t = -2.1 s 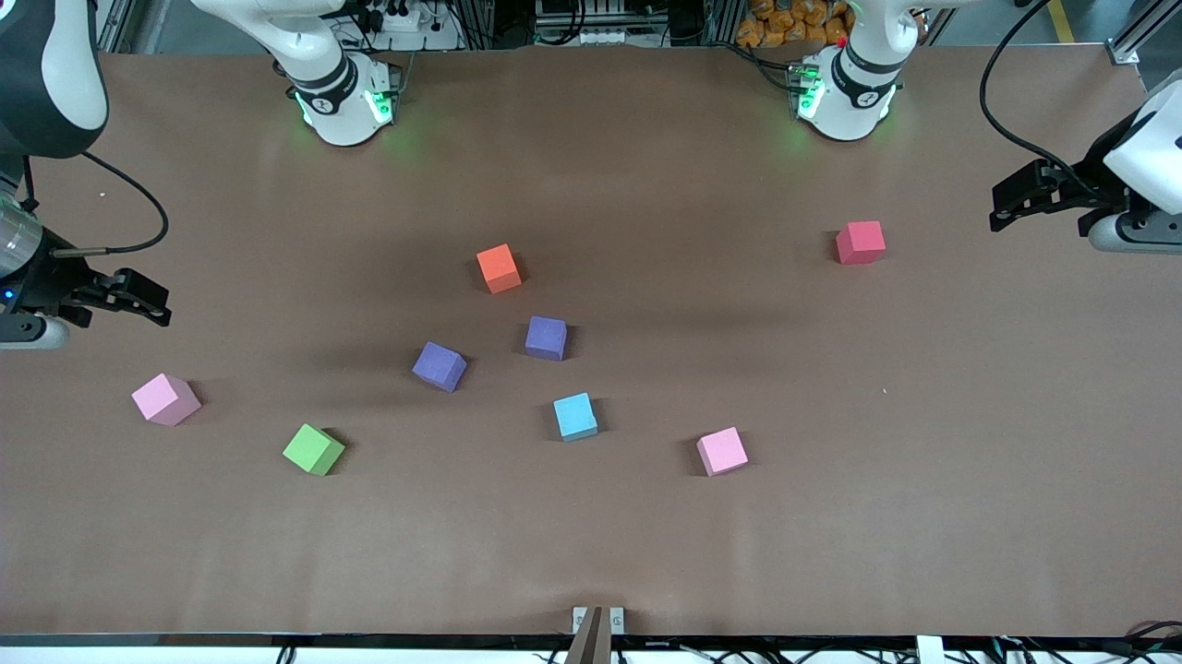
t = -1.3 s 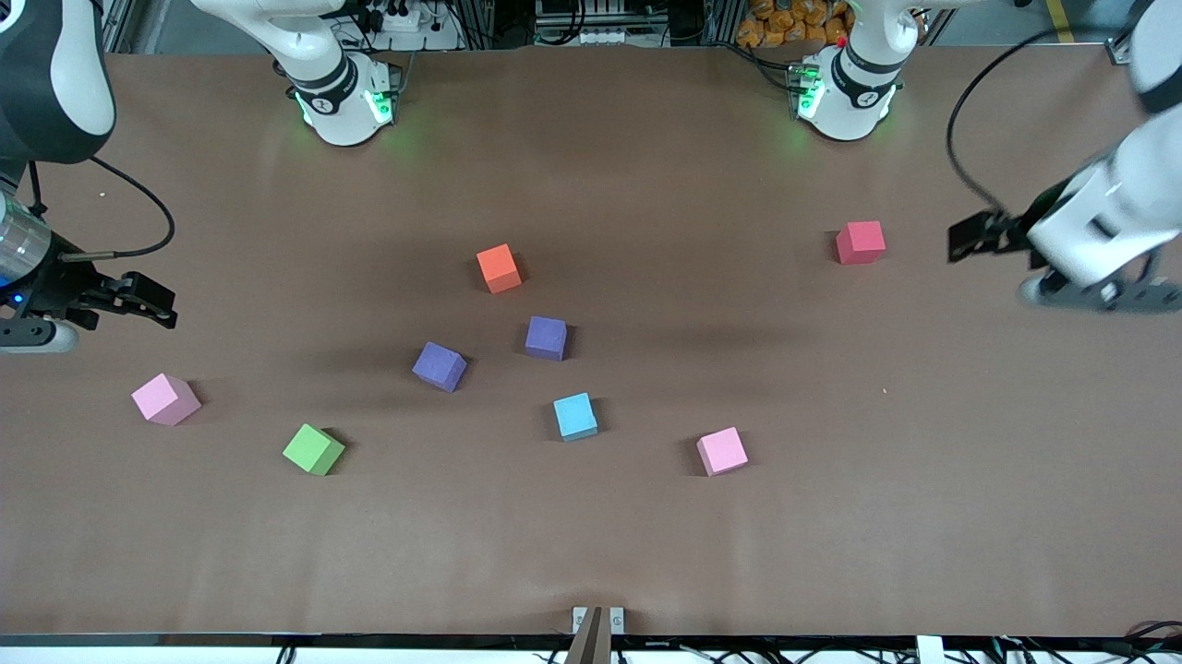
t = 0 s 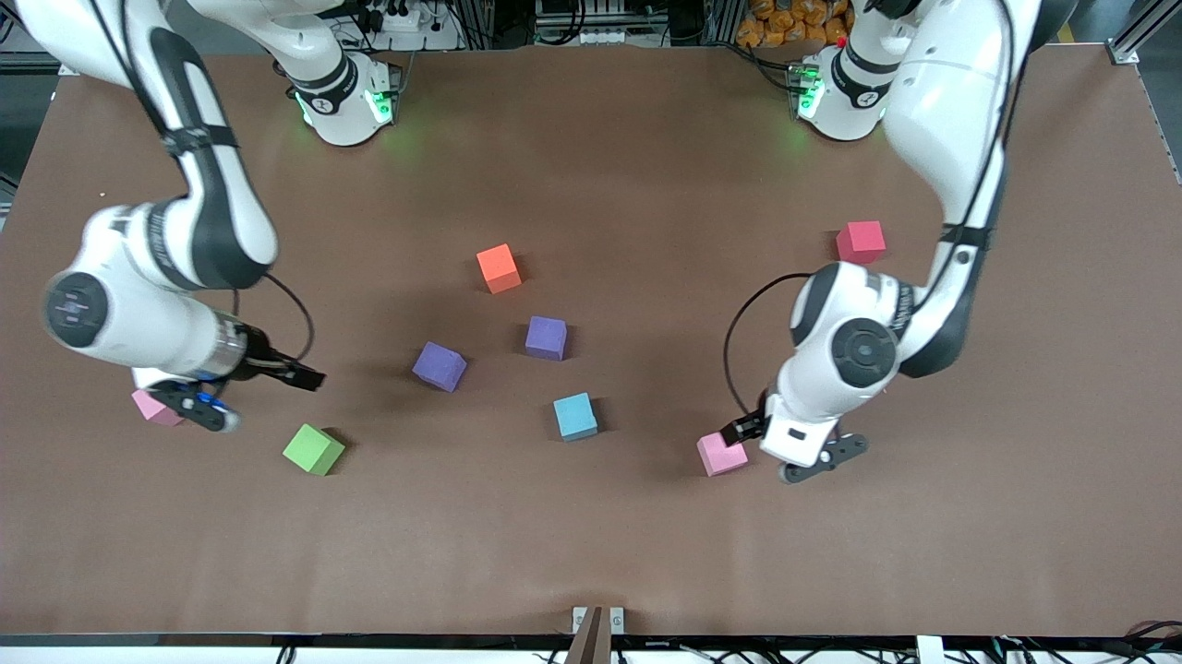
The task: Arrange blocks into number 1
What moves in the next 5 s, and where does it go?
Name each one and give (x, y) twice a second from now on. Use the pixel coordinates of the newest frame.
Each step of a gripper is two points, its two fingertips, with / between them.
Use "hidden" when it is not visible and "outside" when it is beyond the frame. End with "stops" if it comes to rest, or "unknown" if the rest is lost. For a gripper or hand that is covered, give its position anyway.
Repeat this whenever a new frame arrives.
purple block: (440, 365) (440, 365) (440, 365) (440, 365) (440, 365) (436, 367) (388, 360) (391, 339) (447, 301) (513, 259) (579, 217)
pink block: (722, 450) (722, 450) (722, 450) (722, 451) (718, 455) (697, 429) (685, 418) stops
robot's left gripper: (736, 440)/(783, 419) (705, 466)/(748, 443) (704, 468)/(747, 444) (711, 466)/(740, 450) (707, 464)/(734, 450) (688, 433)/(715, 419) (665, 419)/(693, 406) (678, 426)/(705, 412) stops
robot's right gripper: (271, 355)/(317, 379) (354, 369)/(398, 391) (402, 372)/(442, 396) (413, 365)/(454, 388) (420, 356)/(458, 376) (425, 359)/(452, 373) (382, 353)/(412, 361) (359, 338)/(391, 343) (510, 256)/(543, 259) (564, 209)/(594, 212) (582, 199)/(610, 201)

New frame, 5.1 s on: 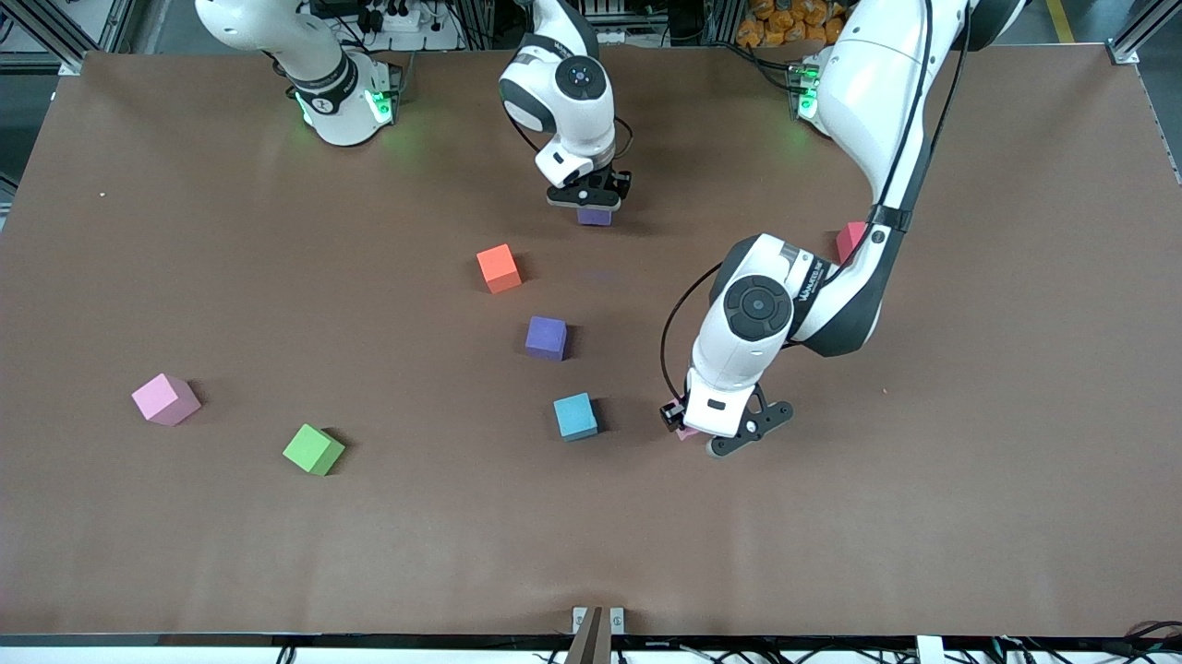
pink block: (687, 419) (679, 413) (672, 408) hidden hidden hidden (582, 242) stops
robot's left gripper: (679, 426)/(706, 411) (679, 426)/(706, 411) (656, 407)/(684, 394) (575, 325)/(604, 318) (570, 275)/(598, 272) (569, 259)/(596, 258) (567, 250)/(593, 251) (566, 247)/(593, 247) (566, 244)/(592, 245) (562, 237)/(594, 239) (552, 244)/(598, 246)
robot's right gripper: (582, 200)/(609, 203) (572, 200)/(608, 204) (540, 212)/(586, 220) (445, 274)/(495, 277) (418, 290)/(468, 284) (403, 298)/(452, 287) (408, 295)/(457, 283) (421, 289)/(469, 276) (432, 285)/(479, 271) (447, 278)/(494, 265) (443, 279)/(489, 266)

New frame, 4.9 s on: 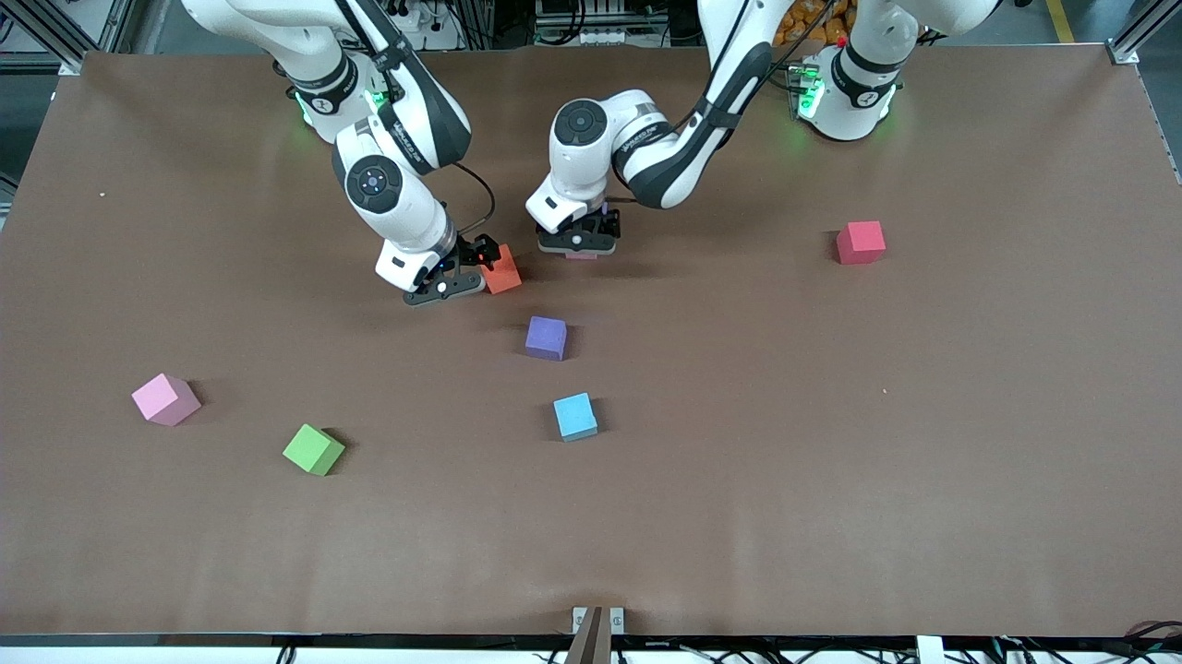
orange block: (499, 267) (499, 267) (501, 268) (504, 271) (515, 275) (549, 274) (576, 271) (589, 256) stops
robot's left gripper: (554, 239)/(599, 241) (552, 287)/(601, 285) (601, 345)/(650, 334) (642, 378)/(690, 363) (665, 388)/(712, 373) (696, 391)/(743, 372) (697, 377)/(741, 355) (678, 358)/(723, 338) (660, 358)/(708, 339) (606, 346)/(655, 333) (568, 339)/(619, 334)
robot's right gripper: (443, 279)/(489, 266) (463, 278)/(508, 263) (476, 278)/(519, 264) (489, 275)/(520, 265) (499, 279)/(528, 275) (534, 279)/(564, 275) (563, 274)/(592, 268) (575, 257)/(604, 250) (568, 257)/(604, 250) (536, 257)/(584, 250) (449, 268)/(500, 259)

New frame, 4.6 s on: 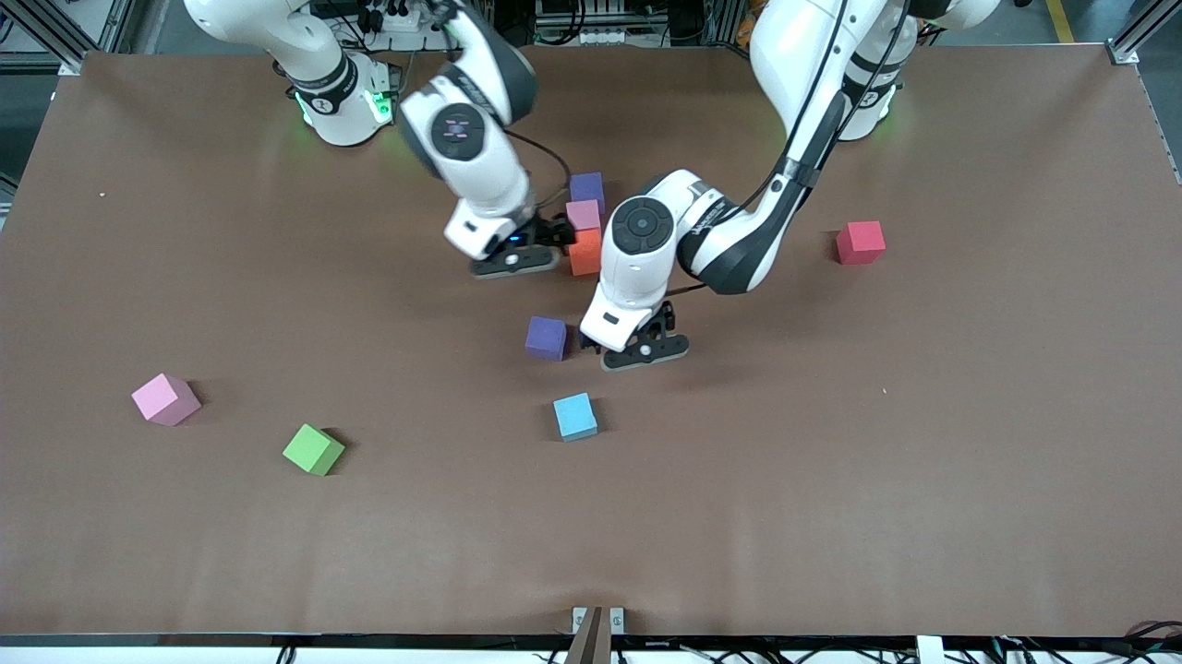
purple block: (547, 338) (547, 338) (547, 338) (547, 338) (547, 337) (549, 334) (552, 331) (554, 328) (558, 233) (563, 136) (572, 117)
robot's left gripper: (597, 350)/(647, 338) (553, 335)/(603, 333) (527, 340)/(576, 342) (521, 334)/(570, 337) (522, 339)/(570, 341) (521, 339)/(568, 340) (529, 343)/(559, 341) (535, 331)/(566, 326) (532, 243)/(564, 235) (545, 133)/(574, 126) (554, 119)/(582, 114)
robot's right gripper: (513, 260)/(562, 251) (415, 279)/(467, 272) (255, 297)/(315, 302) (222, 355)/(273, 373) (243, 388)/(285, 411) (243, 420)/(280, 446) (269, 435)/(303, 463) (275, 439)/(307, 467) (283, 441)/(316, 468) (290, 444)/(321, 467) (304, 449)/(325, 463)

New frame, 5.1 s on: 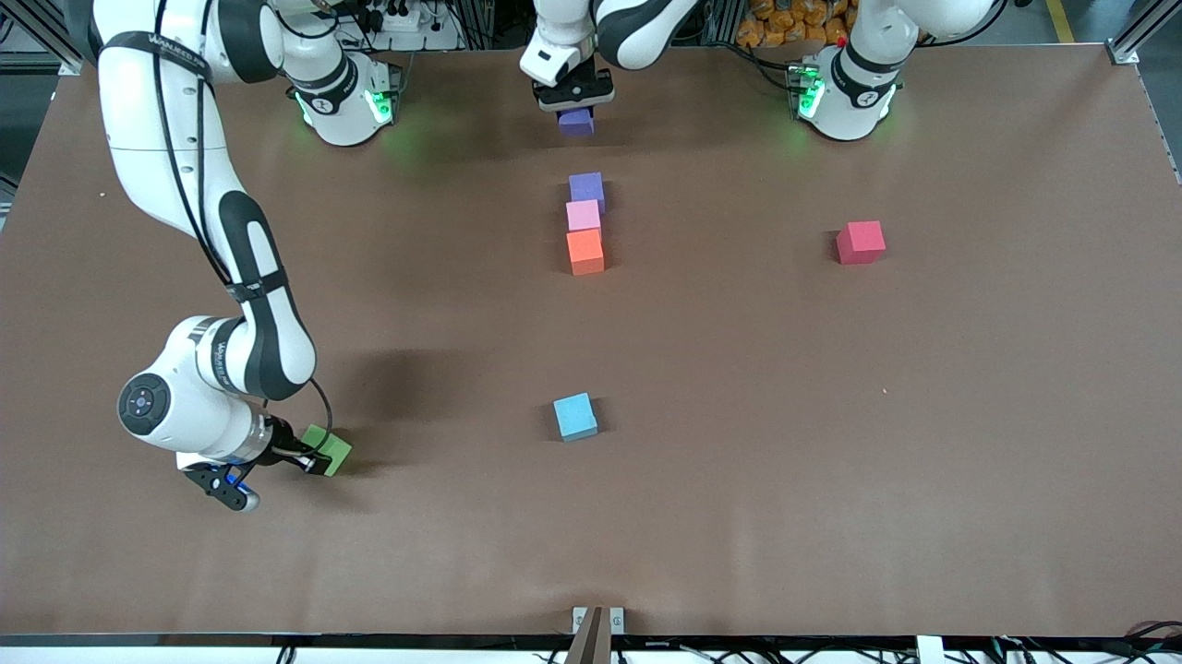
purple block: (574, 114) (584, 134) (587, 148) (586, 167) (585, 181) stops
green block: (323, 450) (332, 441) (364, 409) (400, 372) (436, 337) (462, 319) (474, 316) (500, 308) (541, 306) (572, 301) (583, 297)
robot's left gripper: (558, 118)/(586, 113) (569, 134)/(596, 130) (572, 150)/(598, 146) (571, 169)/(597, 164) (570, 183)/(598, 178) (560, 176)/(604, 168) (574, 185)/(620, 172) (641, 273)/(689, 252) (770, 361)/(822, 338) (831, 376)/(887, 355) (867, 339)/(928, 324)
robot's right gripper: (306, 450)/(326, 463) (312, 446)/(337, 455) (345, 411)/(371, 417) (383, 377)/(410, 380) (420, 342)/(448, 341) (447, 323)/(475, 320) (459, 318)/(486, 315) (485, 311)/(513, 309) (539, 315)/(566, 313) (562, 307)/(589, 305) (567, 301)/(594, 298)

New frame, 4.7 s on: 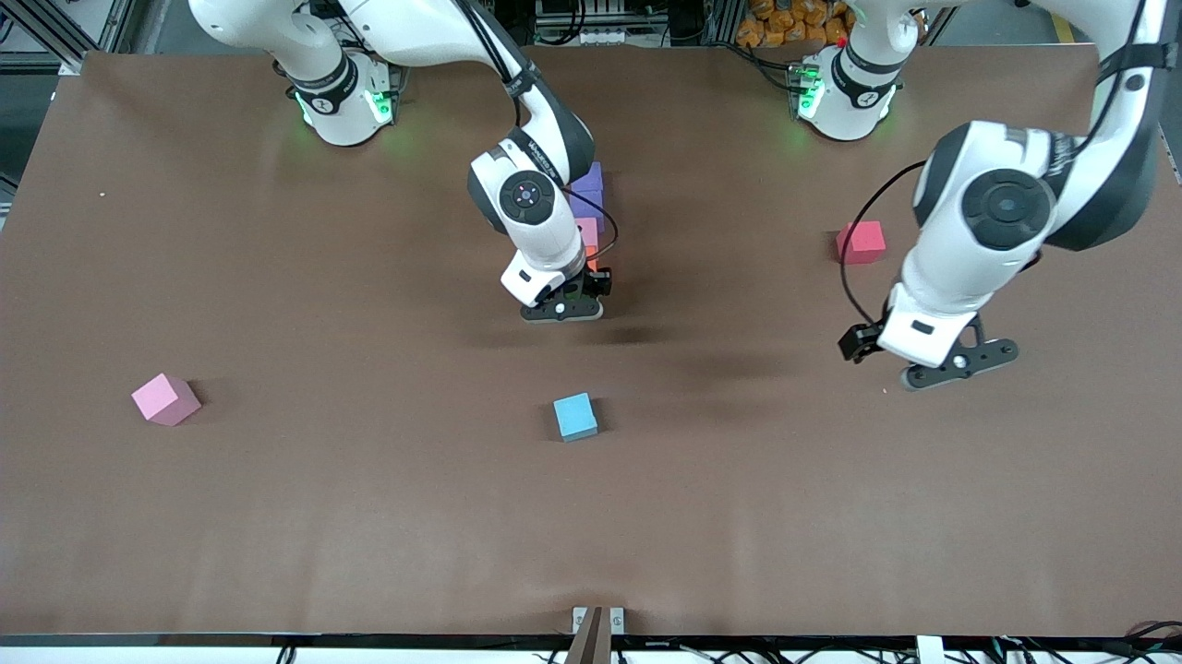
robot's left gripper: (857, 359)/(916, 340) (885, 318)/(948, 305) (948, 271)/(1019, 260) (1005, 234)/(1085, 229) (1013, 221)/(1098, 225) (1010, 223)/(1093, 224) stops
robot's right gripper: (567, 301)/(594, 299) (569, 299)/(595, 296) (566, 295)/(605, 291) (554, 304)/(603, 301) (370, 321)/(429, 328) (133, 319)/(199, 322) (74, 304)/(147, 308) (73, 298)/(147, 302) (78, 312)/(149, 317) (98, 317)/(168, 322) (87, 314)/(157, 319)

